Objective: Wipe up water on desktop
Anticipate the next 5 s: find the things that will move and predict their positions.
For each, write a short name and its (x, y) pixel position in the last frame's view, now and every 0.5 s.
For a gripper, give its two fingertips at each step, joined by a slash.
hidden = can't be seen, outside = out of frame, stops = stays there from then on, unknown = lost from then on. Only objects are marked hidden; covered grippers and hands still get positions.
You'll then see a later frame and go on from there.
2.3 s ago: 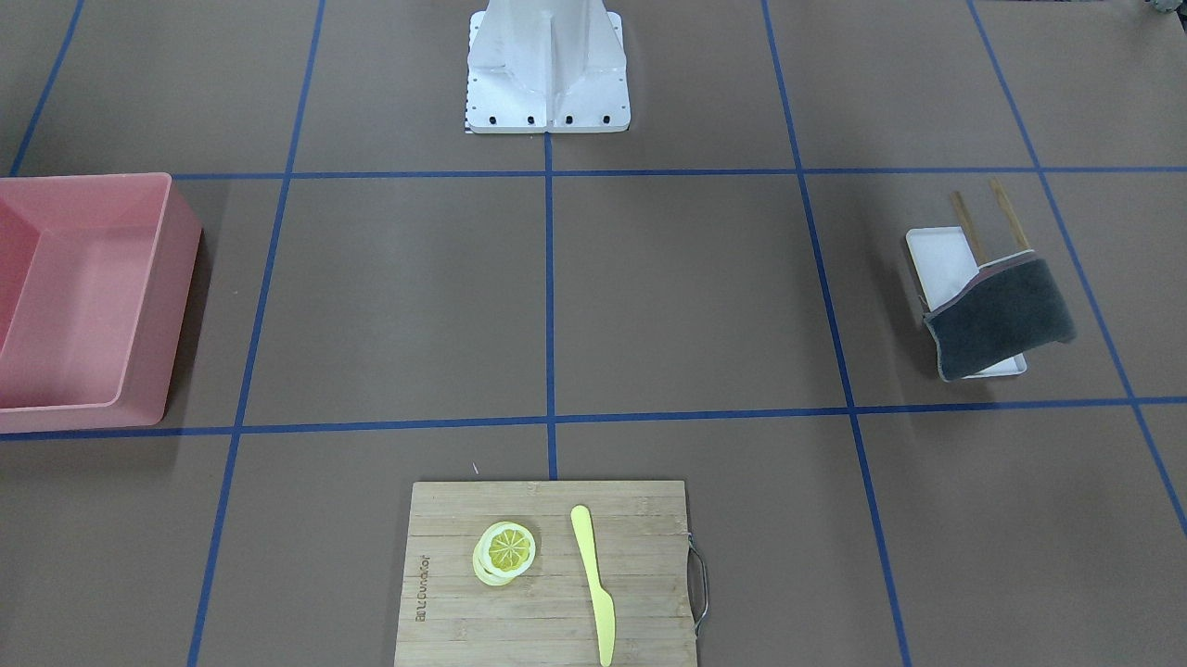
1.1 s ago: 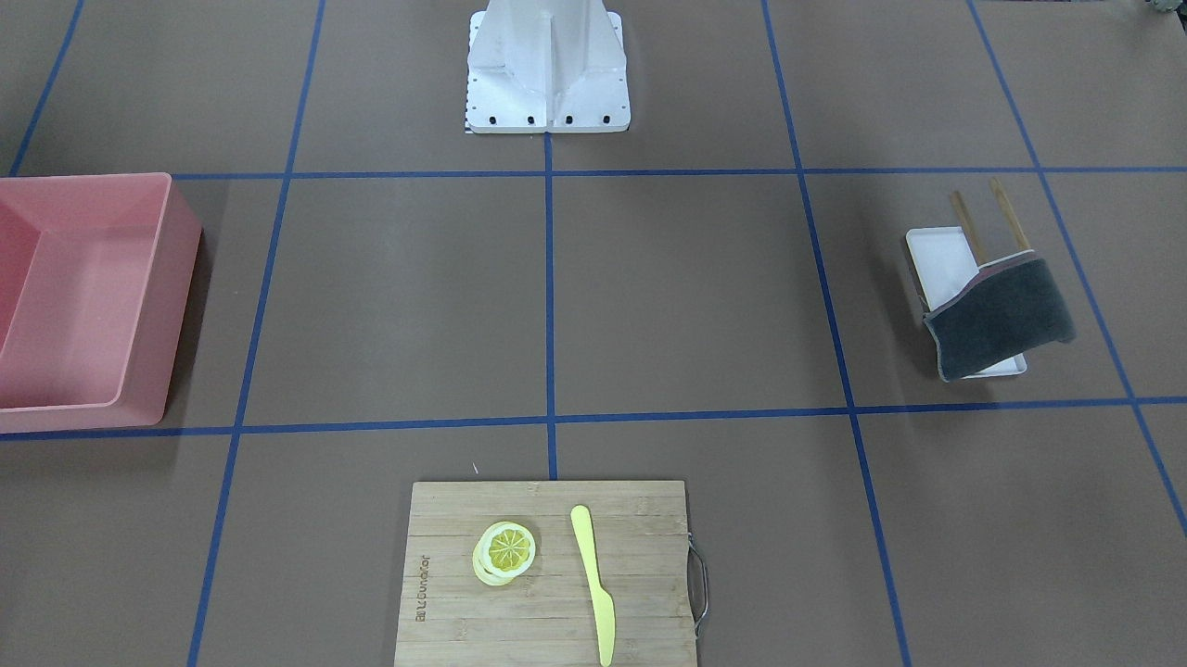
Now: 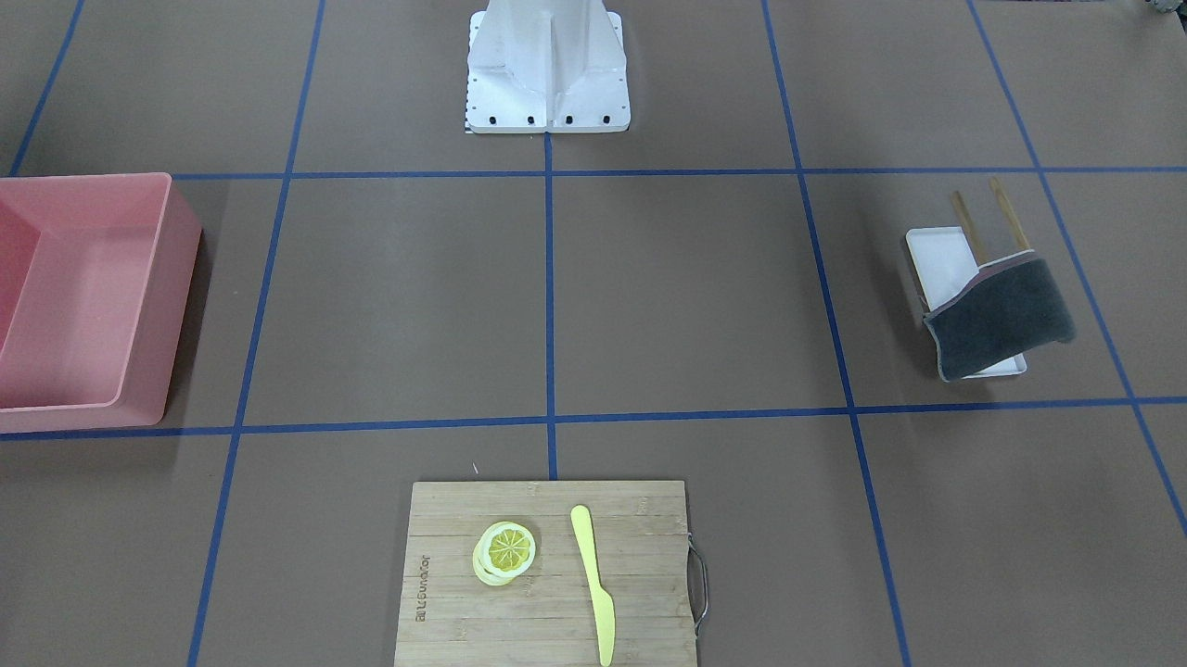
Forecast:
robot's left gripper: outside outside outside outside outside (1176, 308)/(1127, 308) (1119, 308)/(1071, 305) (1081, 308)/(1044, 303) (1054, 303)/(1048, 303) (1044, 294)/(1042, 294) (1071, 290)/(1070, 289)

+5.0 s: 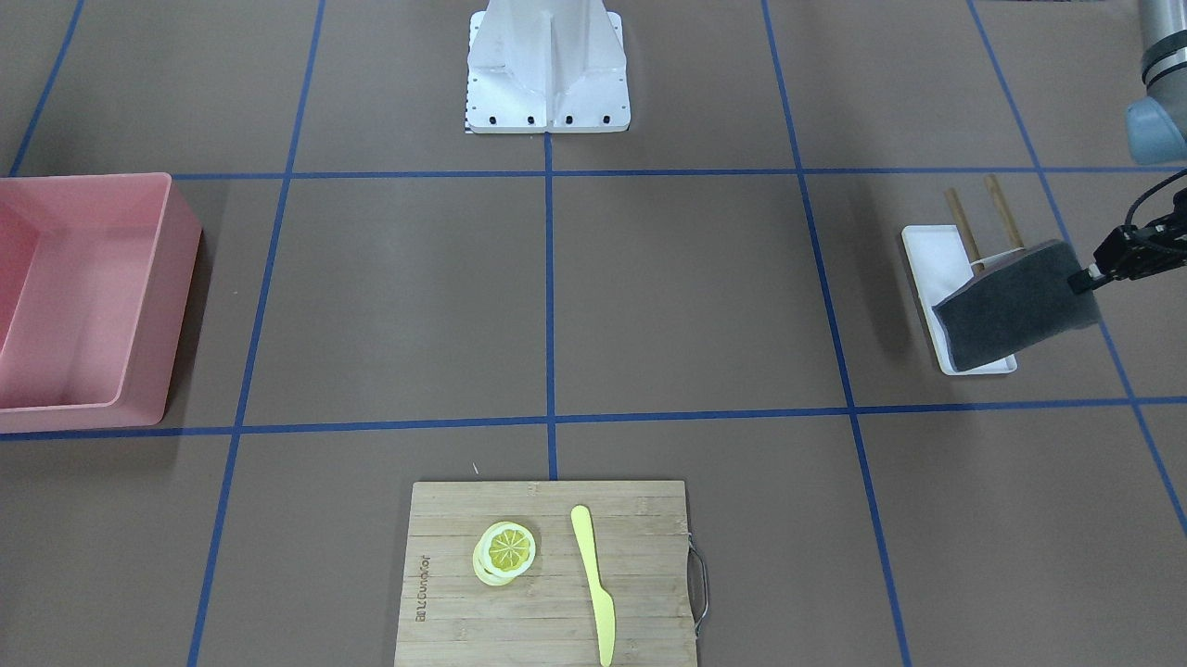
grey cloth: (1018, 306) (1069, 299) (1102, 302) (1087, 328) (987, 346) (871, 363) (766, 357) (672, 334) (577, 310) (540, 297) (529, 290)
robot's left gripper: (1073, 289)/(1072, 289) (1118, 276)/(1117, 275) (1158, 279)/(1158, 279) (1163, 305)/(1162, 306) (1049, 345)/(1049, 346) (911, 355)/(911, 356) (805, 343)/(804, 344) (643, 303)/(642, 305) (570, 280)/(569, 282) (560, 271)/(558, 273) (549, 264)/(547, 265)
robot's right gripper: outside outside outside outside (166, 284)/(80, 341) (329, 272)/(248, 335) (454, 249)/(378, 307) (508, 229)/(437, 286) (521, 234)/(452, 286) (520, 240)/(461, 285) (514, 254)/(480, 280)

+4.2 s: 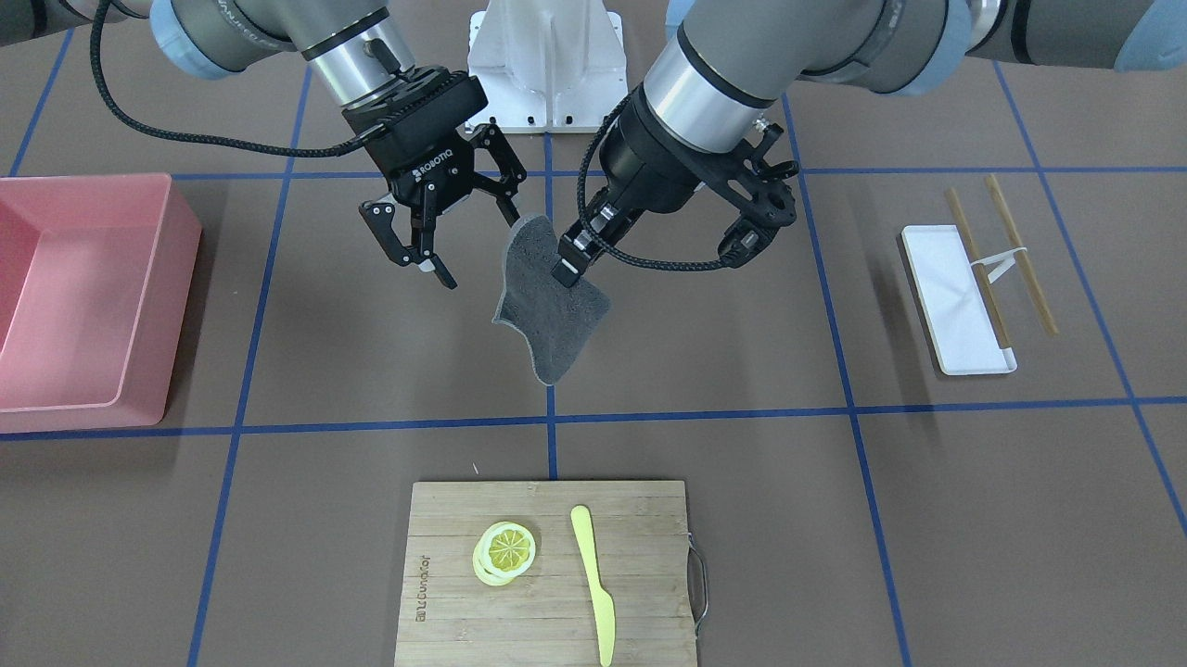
grey cloth: (547, 302) (536, 295) (525, 288) (516, 282) (519, 282) (521, 284) (523, 288) (526, 290) (528, 289) (519, 291) (494, 296)
robot's left gripper: (565, 276)/(563, 278) (558, 269)/(556, 271) (542, 259)/(541, 261) (528, 252)/(526, 253) (529, 255)/(528, 256) (531, 257)/(530, 259) (533, 262)/(531, 263) (537, 269)/(535, 271) (538, 270)/(536, 272) (550, 267)/(532, 283) (593, 254)/(544, 298)
robot's right gripper: (520, 236)/(453, 286) (518, 246)/(470, 283) (513, 256)/(484, 278) (508, 261)/(490, 274) (501, 266)/(496, 269) (508, 259)/(488, 274) (508, 256)/(488, 272) (507, 256)/(489, 271) (500, 256)/(499, 257) (500, 254)/(499, 255) (491, 258)/(489, 259)

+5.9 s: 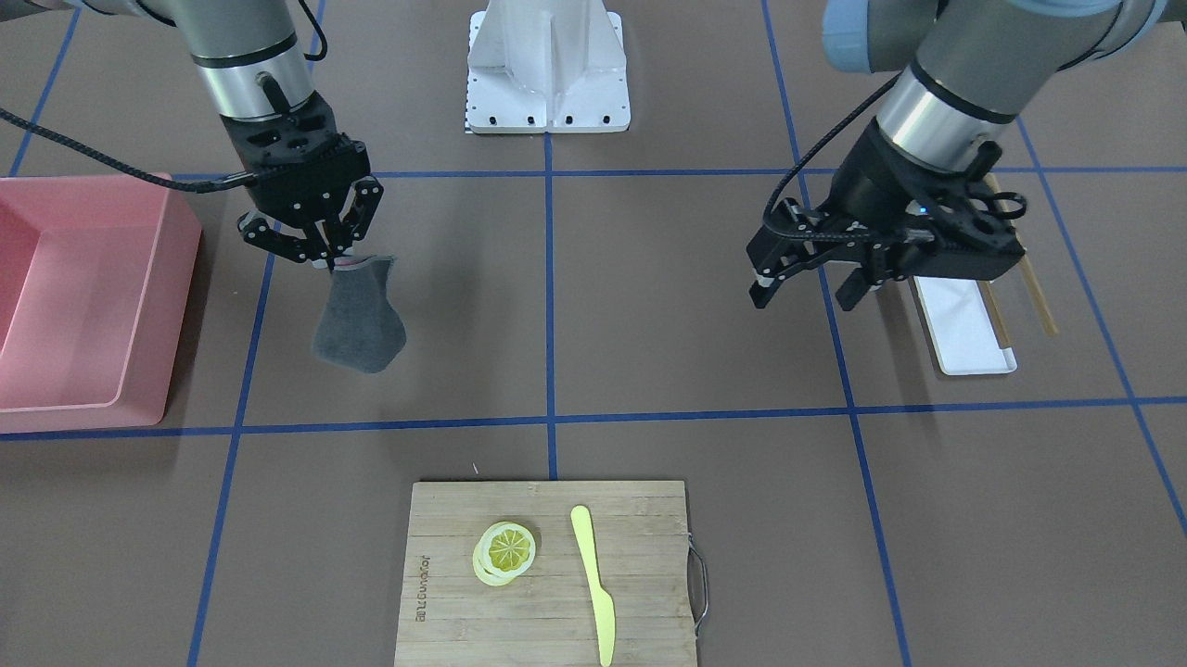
grey cloth: (360, 319) (307, 333) (274, 342) (291, 340) (308, 337) (352, 310) (412, 273) (464, 244) (451, 287) (438, 329) (394, 361)
robot's left gripper: (834, 307)/(755, 302) (987, 351)/(893, 340) (1147, 367)/(1043, 359) outside/(1102, 353) outside/(1143, 353) outside/(1148, 363) outside/(1157, 370) stops
robot's right gripper: (348, 280)/(346, 281) (272, 300)/(270, 301) (225, 316)/(223, 317) (250, 324)/(248, 325) (300, 304)/(298, 305) (366, 274)/(365, 274) (440, 236)/(438, 237) (496, 203)/(494, 204) (494, 237)/(492, 237) (445, 307)/(444, 307) (367, 363)/(366, 363)

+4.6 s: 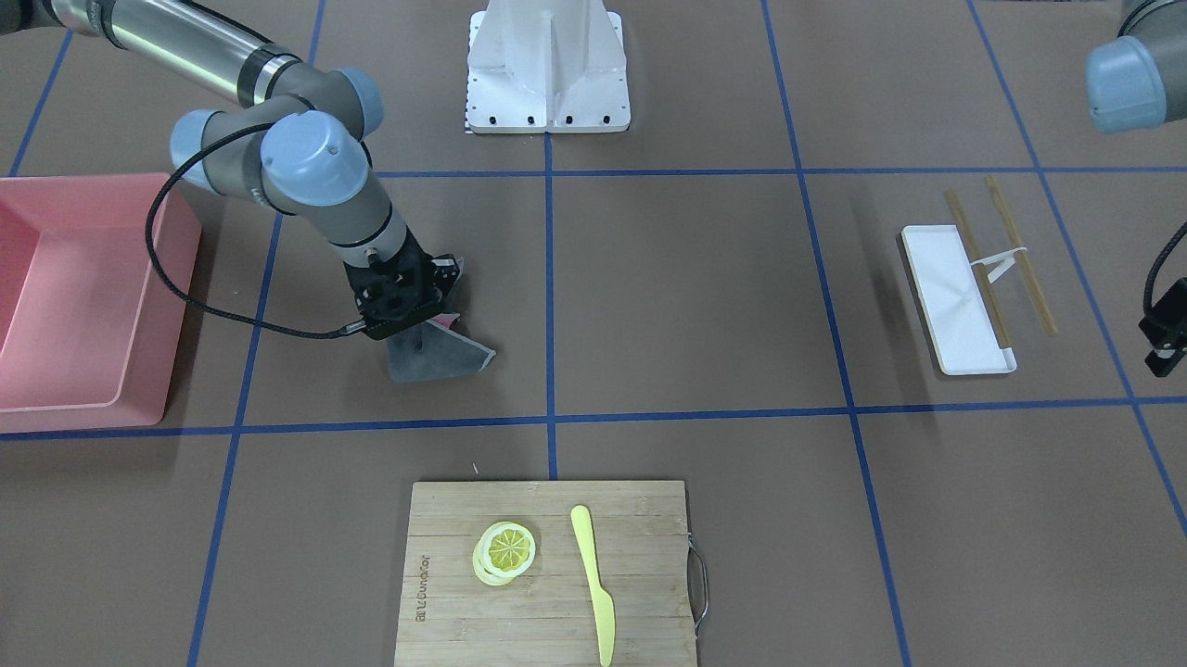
grey cloth: (436, 337) (385, 366) (346, 368) (335, 299) (325, 229) (339, 285) (323, 338) (217, 377) (112, 416) (67, 391) (51, 336)
robot's left gripper: outside/(1160, 371) outside/(1160, 372) outside/(1159, 375) outside/(1160, 375) outside/(1161, 373) outside/(1161, 373) outside/(1160, 375) outside/(1160, 375) outside/(1173, 360) outside outside
robot's right gripper: (433, 317)/(431, 318) (357, 369)/(355, 370) (359, 347)/(358, 347) (353, 250)/(351, 251) (327, 197)/(326, 197) (347, 229)/(345, 230) (335, 318)/(334, 318) (259, 385)/(258, 386) (114, 395)/(112, 396) outside (10, 274)/(8, 274)

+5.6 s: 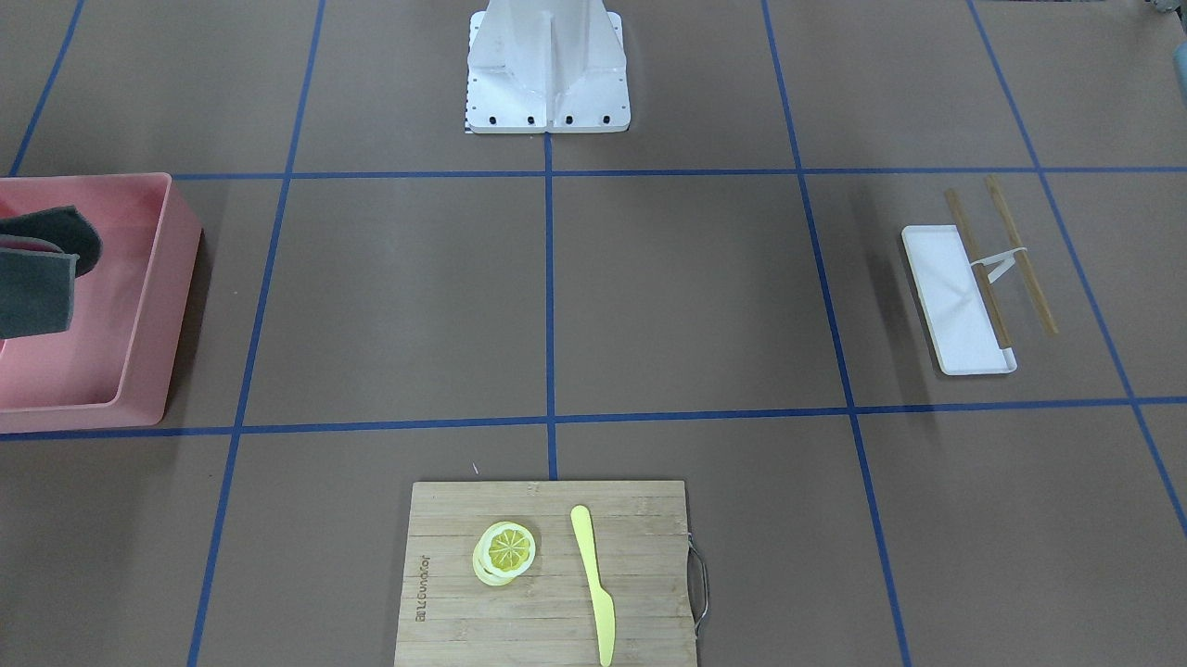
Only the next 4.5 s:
grey cloth: (32, 271) (49, 302) (103, 339) stops
robot's right gripper: (1, 235)/outside outside outside outside outside outside outside outside stops

